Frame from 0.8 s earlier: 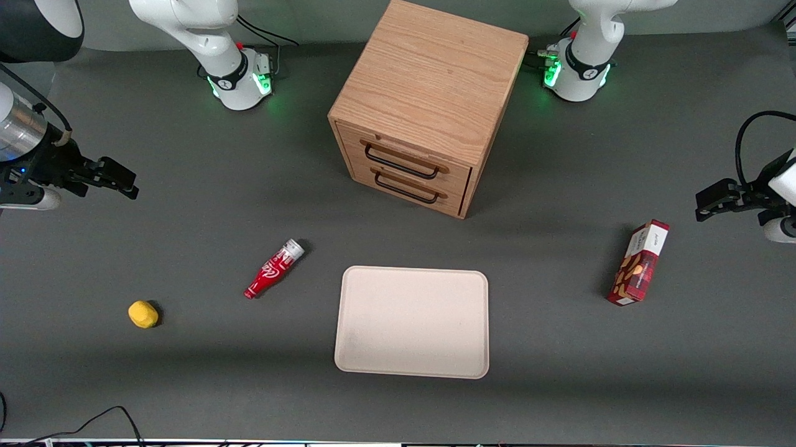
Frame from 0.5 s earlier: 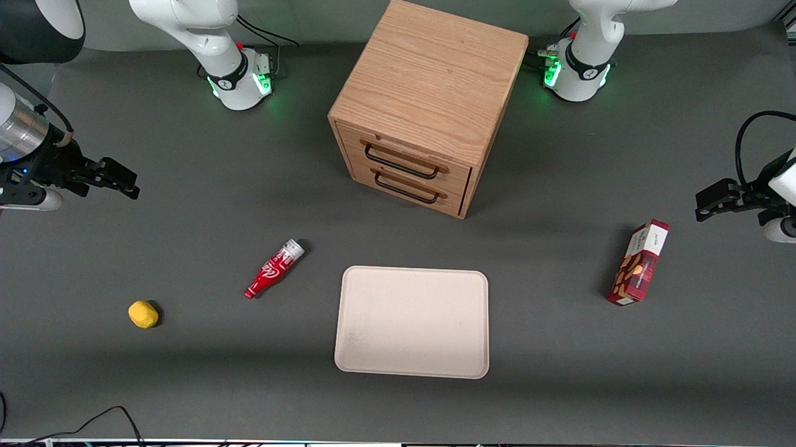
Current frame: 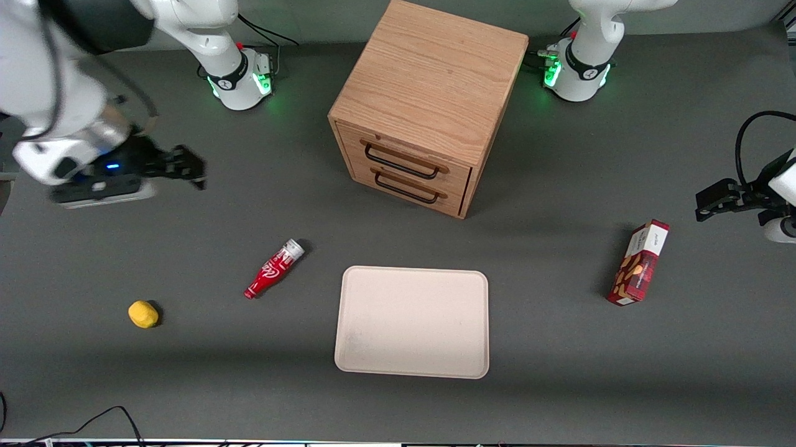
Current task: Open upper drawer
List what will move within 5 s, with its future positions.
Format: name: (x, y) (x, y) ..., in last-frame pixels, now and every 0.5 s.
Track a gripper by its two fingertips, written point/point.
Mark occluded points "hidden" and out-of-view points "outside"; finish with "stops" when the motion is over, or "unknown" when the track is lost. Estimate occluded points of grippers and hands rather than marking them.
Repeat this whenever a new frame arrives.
wooden upper drawer with black handle: (422, 104) (422, 104) (422, 104) (422, 104) (422, 104) (412, 132) (400, 168) (390, 193) (385, 204) (382, 208) (380, 210)
left gripper: (204, 186)/(203, 168) (280, 177)/(277, 163) (356, 168)/(352, 158) (405, 163)/(400, 157) (402, 166)/(399, 161) (387, 193)/(384, 188) (368, 226)/(364, 221) (354, 252)/(349, 246) (346, 264)/(341, 255) (344, 269)/(339, 256) (346, 271)/(342, 257)

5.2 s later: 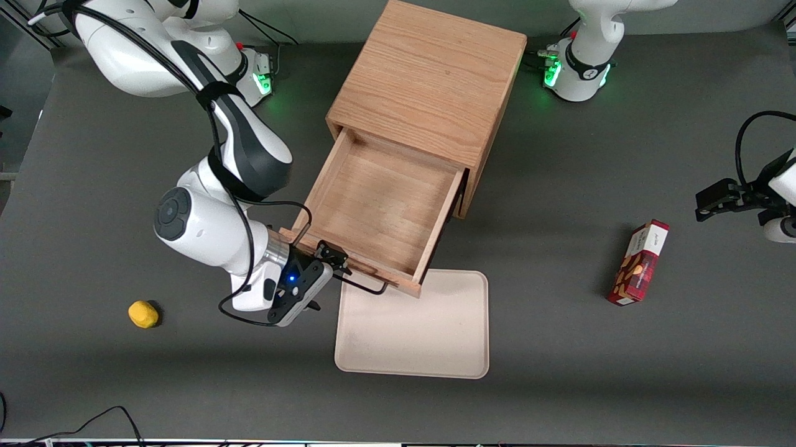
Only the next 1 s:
left gripper: (347, 272)/(343, 257) (267, 258)/(261, 242) (187, 245)/(179, 228)

